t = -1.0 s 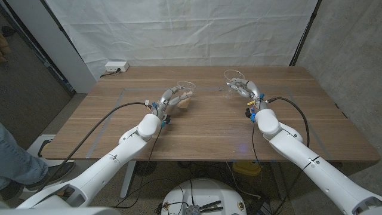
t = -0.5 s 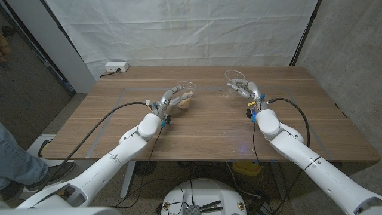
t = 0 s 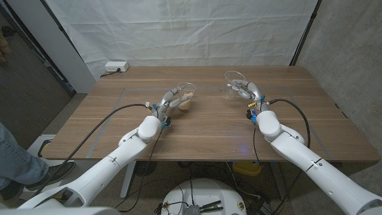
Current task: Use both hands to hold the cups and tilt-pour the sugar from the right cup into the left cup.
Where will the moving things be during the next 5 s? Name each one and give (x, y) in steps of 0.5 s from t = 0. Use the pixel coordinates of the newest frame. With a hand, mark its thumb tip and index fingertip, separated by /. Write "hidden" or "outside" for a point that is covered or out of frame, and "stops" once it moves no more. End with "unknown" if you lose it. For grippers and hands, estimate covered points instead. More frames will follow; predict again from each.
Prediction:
empty clear plastic cup: (232, 85) (233, 86) (233, 86) (233, 86) (232, 90) (231, 93) (230, 95) stops
left robot hand: (193, 96)/(181, 88) (192, 97)/(181, 90) (190, 100)/(180, 92) (187, 100)/(177, 91) (182, 97)/(171, 88) (180, 94)/(169, 86) (179, 92)/(168, 84) (177, 90)/(167, 82) stops
right robot hand: (227, 85)/(233, 81) (227, 86)/(233, 82) (227, 86)/(233, 81) (227, 86)/(233, 81) (226, 91)/(232, 86) (225, 93)/(232, 88) (224, 96)/(232, 90) (223, 99)/(232, 92) (221, 98)/(232, 91) (222, 95)/(232, 88) (229, 85)/(235, 83)

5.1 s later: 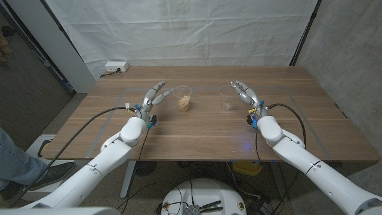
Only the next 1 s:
left robot hand: (175, 89)/(165, 82) (169, 83)/(161, 76) (160, 72)/(158, 71)
right robot hand: (231, 82)/(236, 82) (241, 75)/(242, 73) (250, 69)/(246, 72)

